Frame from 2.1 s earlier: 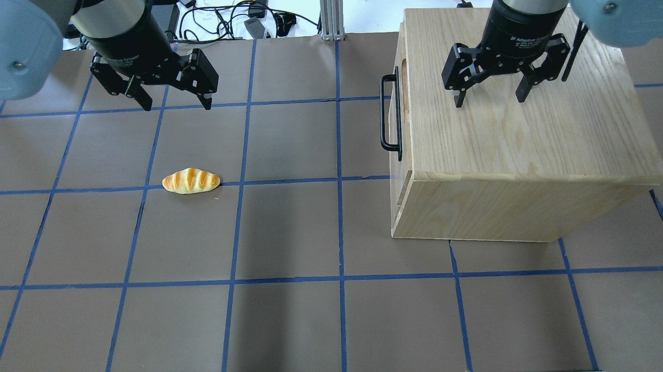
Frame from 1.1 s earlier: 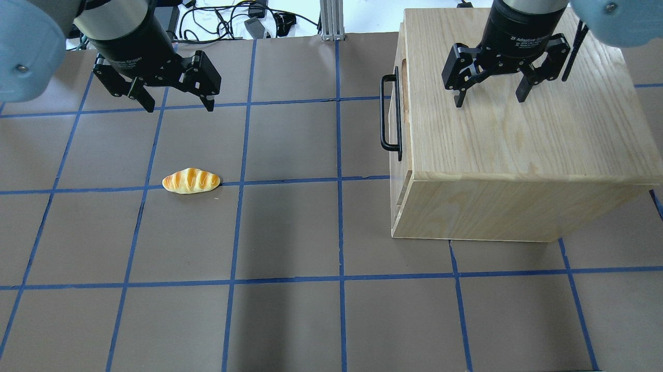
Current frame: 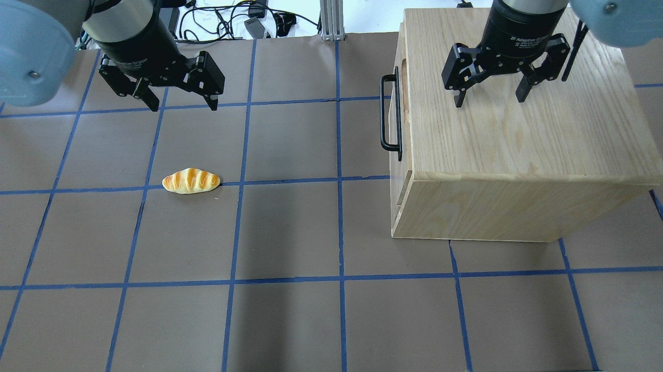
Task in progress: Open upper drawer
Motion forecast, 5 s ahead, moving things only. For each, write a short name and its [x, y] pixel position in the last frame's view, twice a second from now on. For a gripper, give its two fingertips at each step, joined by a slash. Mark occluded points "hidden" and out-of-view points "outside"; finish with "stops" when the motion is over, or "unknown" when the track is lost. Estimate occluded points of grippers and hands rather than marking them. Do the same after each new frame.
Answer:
robot's left gripper: [164, 107]/[217, 105] [220, 103]/[266, 91] [292, 98]/[334, 80] [328, 109]/[368, 90] [342, 115]/[382, 96] [342, 121]/[382, 103] [344, 122]/[385, 107] [346, 124]/[388, 111] [342, 122]/[384, 112] [341, 122]/[382, 112] [336, 123]/[377, 114]

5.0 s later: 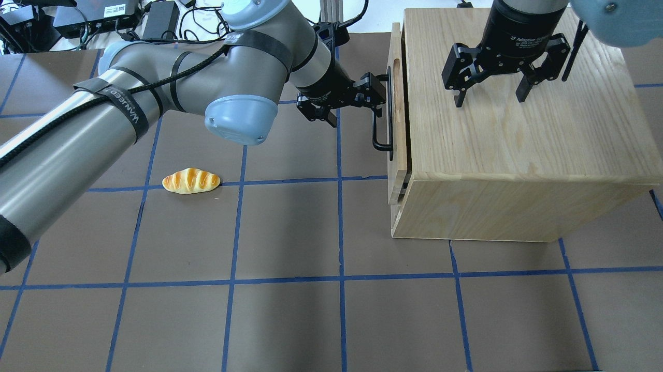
wooden upper drawer with black handle: [483, 112] [465, 112] [448, 112] [429, 112] [409, 112] [401, 112] [395, 112] [389, 112] stops
robot's left gripper: [337, 123]/[377, 114] [322, 120]/[363, 112] [304, 114]/[344, 106] [289, 116]/[328, 109] [269, 119]/[308, 111] [254, 118]/[293, 109] [245, 118]/[284, 110] [223, 110]/[266, 102] [144, 95]/[195, 94] [110, 90]/[166, 93] [112, 91]/[168, 95]

